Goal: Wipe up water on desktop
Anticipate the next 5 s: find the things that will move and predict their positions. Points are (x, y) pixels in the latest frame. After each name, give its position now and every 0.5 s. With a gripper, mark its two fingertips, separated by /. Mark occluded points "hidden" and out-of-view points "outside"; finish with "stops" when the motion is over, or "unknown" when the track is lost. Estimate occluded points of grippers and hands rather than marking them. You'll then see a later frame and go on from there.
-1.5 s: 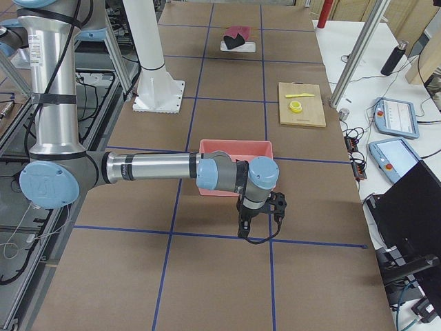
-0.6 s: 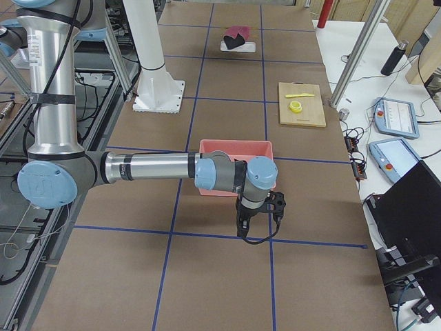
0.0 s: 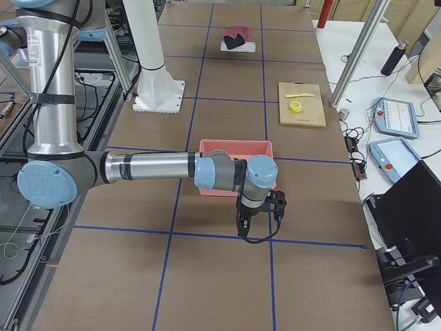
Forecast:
pink and grey cloth: (236, 37) (236, 37) (236, 37) (236, 37) (236, 37) (236, 37) (236, 37) (239, 29) (243, 22) (252, 18) (263, 16)
robot's left gripper: outside outside outside/(255, 1) (248, 13)/(250, 15) (245, 20)/(247, 22) (242, 26)/(244, 27) (242, 28)/(243, 28) (242, 27)/(242, 27) (247, 12)/(247, 12) (257, 4)/(257, 4) (269, 6)/(269, 6)
robot's right gripper: (244, 208)/(241, 232) (244, 207)/(242, 230) (244, 207)/(241, 230) (244, 207)/(241, 230) (244, 207)/(241, 230) (244, 207)/(242, 230) (244, 207)/(242, 230) (244, 207)/(242, 230) (249, 200)/(248, 223) (265, 181)/(268, 203) (271, 154)/(281, 173)

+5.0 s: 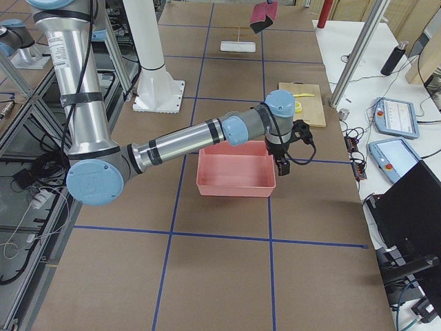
pink and grey cloth: (263, 16) (264, 31) (264, 46) (259, 58) (252, 69) (249, 74) (248, 75) (248, 75) stops
robot's left gripper: (268, 5)/(269, 5) (274, 23)/(274, 23) (272, 36)/(272, 36) (266, 45)/(267, 45) (259, 56)/(260, 56) (254, 62)/(255, 62) (252, 63)/(253, 62) stops
robot's right gripper: (271, 155)/(281, 174) (271, 131)/(284, 147) (267, 91)/(283, 103) (256, 72)/(272, 83) (254, 70)/(270, 79) (247, 67)/(263, 75) (242, 67)/(258, 74) (243, 66)/(258, 72) (243, 66)/(257, 72) (248, 70)/(254, 72) (251, 73)/(251, 73)

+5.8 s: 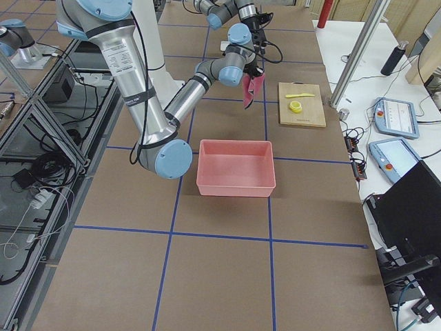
pink and grey cloth: (253, 88) (255, 100) (256, 112) (255, 121) (246, 123) (236, 124) (217, 115) (200, 106) (205, 109) (221, 116) (237, 124)
robot's left gripper: (253, 59)/(262, 56) (259, 51)/(266, 50) (265, 33)/(269, 36) (266, 23)/(271, 27) (270, 19)/(276, 23) (268, 20)/(273, 26) (265, 20)/(269, 28) (264, 21)/(268, 28) stops
robot's right gripper: (252, 77)/(253, 78) (264, 92)/(264, 92) (262, 106)/(263, 106) (253, 113)/(253, 114) (241, 118)/(241, 118) (228, 116)/(228, 117) (212, 107)/(213, 107) (196, 96)/(196, 96) (214, 107)/(214, 107) (239, 122)/(239, 122) (255, 130)/(255, 130)

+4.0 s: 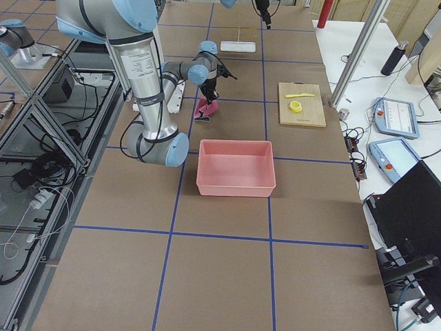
pink and grey cloth: (205, 109) (222, 116) (238, 124) (248, 128) (238, 120) (227, 116) (217, 113) (225, 120) (239, 129) (248, 130) (257, 127)
robot's left gripper: (264, 22)/(268, 30) (264, 24)/(268, 31) (264, 24)/(268, 32) (262, 17)/(265, 25) outside/(260, 7) outside/(259, 3) stops
robot's right gripper: (215, 107)/(215, 107) (240, 122)/(240, 123) (255, 130)/(255, 130) (249, 121)/(249, 121) (231, 110)/(231, 110) (206, 99)/(207, 99) (216, 108)/(216, 109) (238, 126)/(238, 126) (251, 134)/(252, 134) (264, 127)/(264, 127) (275, 108)/(275, 108)

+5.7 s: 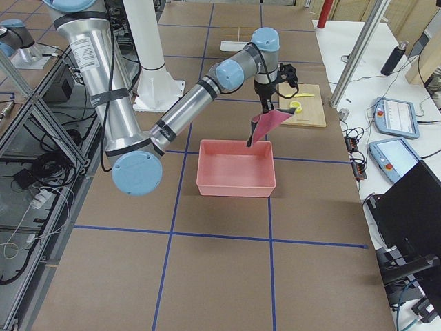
pink and grey cloth: (268, 123) (259, 142) (250, 161) (245, 170) stops
robot's left gripper: outside/(260, 3) outside/(260, 3) outside/(260, 3) outside/(260, 3) outside outside stops
robot's right gripper: (266, 112)/(266, 112) (250, 133)/(250, 133) (246, 134)/(247, 144) (247, 144)/(247, 162) (254, 164)/(255, 183) (255, 187)/(257, 209) (252, 203)/(252, 226) (245, 210)/(243, 234) stops

